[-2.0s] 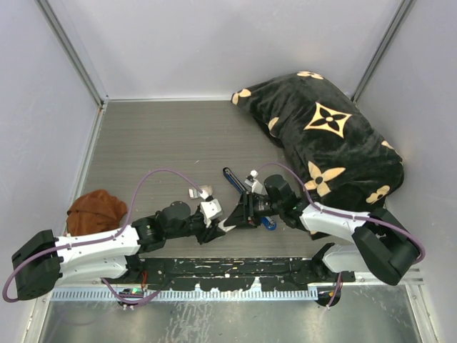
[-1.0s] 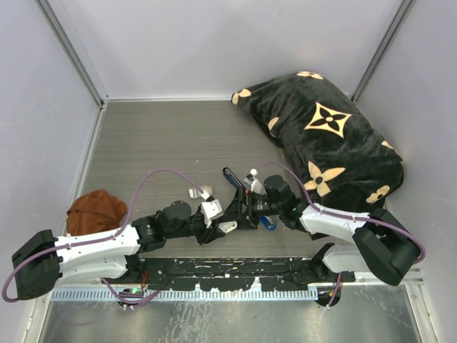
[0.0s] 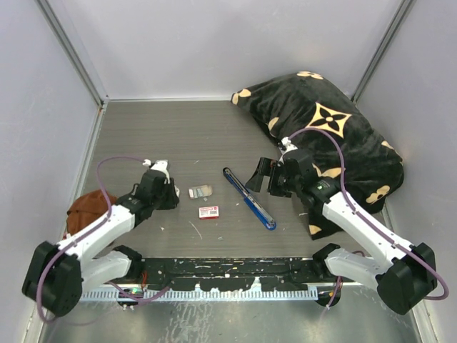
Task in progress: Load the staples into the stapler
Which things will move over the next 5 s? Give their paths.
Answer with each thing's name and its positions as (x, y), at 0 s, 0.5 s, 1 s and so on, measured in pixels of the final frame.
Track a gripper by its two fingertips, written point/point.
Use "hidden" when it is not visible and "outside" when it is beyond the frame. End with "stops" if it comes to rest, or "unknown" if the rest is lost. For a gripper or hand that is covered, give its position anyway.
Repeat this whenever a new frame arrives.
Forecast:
blue stapler: (249, 199) (249, 199) (249, 199) (249, 199) (249, 199) (247, 198) (242, 196) (241, 198) (241, 201) (239, 202) (237, 207)
robot's left gripper: (170, 199)/(177, 199) (164, 199)/(174, 197) (159, 197)/(180, 194) (173, 187)/(190, 185) (195, 188)/(210, 187) (195, 190)/(210, 187) (196, 188)/(212, 184) (204, 178)/(220, 173) (214, 174)/(226, 168) (221, 170)/(226, 167) (217, 174)/(222, 174)
robot's right gripper: (247, 185)/(268, 189) (255, 194)/(277, 196) (256, 204)/(277, 202) (253, 218)/(273, 212) (245, 203)/(262, 197) (237, 193)/(247, 188) (230, 186)/(235, 182) (228, 187)/(233, 183) (228, 188)/(233, 184) (227, 188)/(232, 184) (234, 197)/(249, 188)

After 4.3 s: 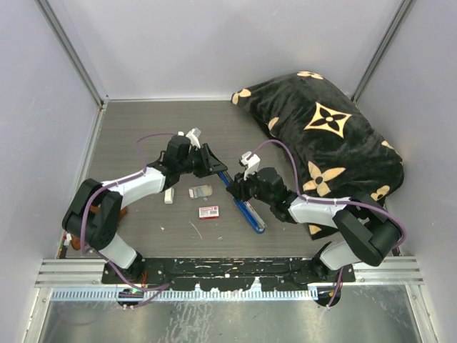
blue stapler: (240, 201) (237, 205) (235, 210) (232, 214) (231, 217) (233, 221) (238, 226) hidden hidden hidden (236, 219)
robot's left gripper: (220, 170)/(226, 168) (218, 176)/(223, 175) (218, 171)/(223, 173) (215, 179)/(221, 182) (216, 184)/(222, 188) (219, 190)/(225, 195) (228, 196)/(234, 202) (233, 201)/(239, 207) (234, 204)/(242, 211) (232, 203)/(250, 220) (221, 200)/(237, 223)
robot's right gripper: (227, 188)/(232, 184) (226, 188)/(241, 179) (246, 216)/(261, 210) (245, 230)/(259, 223) (244, 231)/(248, 229) (243, 232)/(248, 229) (245, 233)/(250, 230) (247, 233)/(251, 230) (247, 233)/(251, 231) (247, 234)/(253, 230) (245, 236)/(259, 229)

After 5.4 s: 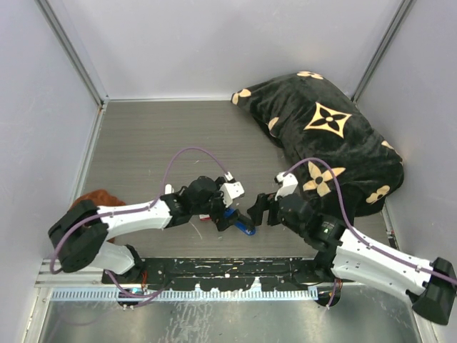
blue stapler: (239, 221) (240, 222) (241, 222) (237, 226) (240, 225) (242, 225) (245, 224) (243, 225) (241, 227) (240, 225) (239, 210)
red and white staple box: (208, 214) (208, 214) (214, 238) (209, 244) stops
robot's left gripper: (227, 199)/(237, 222) (235, 206)/(241, 226) (239, 220)/(240, 225) (233, 222)/(235, 228) (235, 222)/(236, 227) (236, 216)/(241, 231) (236, 209)/(245, 233) (231, 224)/(235, 235) (231, 229)/(233, 237) (231, 229)/(233, 237) (217, 196)/(232, 217)
robot's right gripper: (248, 211)/(268, 206) (254, 209)/(274, 207) (259, 206)/(279, 208) (251, 208)/(267, 213) (244, 214)/(255, 221) (245, 215)/(249, 219) (246, 215)/(251, 219) (244, 215)/(248, 219) (241, 215)/(248, 222) (243, 218)/(247, 221) (245, 200)/(250, 203)

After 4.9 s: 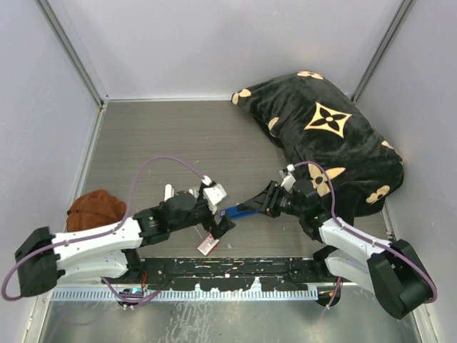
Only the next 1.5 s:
robot's left gripper: (221, 201)/(235, 223) (172, 180)/(194, 183) (145, 176)/(167, 169) (119, 192)/(140, 181)
robot's right gripper: (245, 203)/(251, 206) (243, 189)/(259, 193) (263, 170)/(287, 170) (311, 148)/(338, 155)

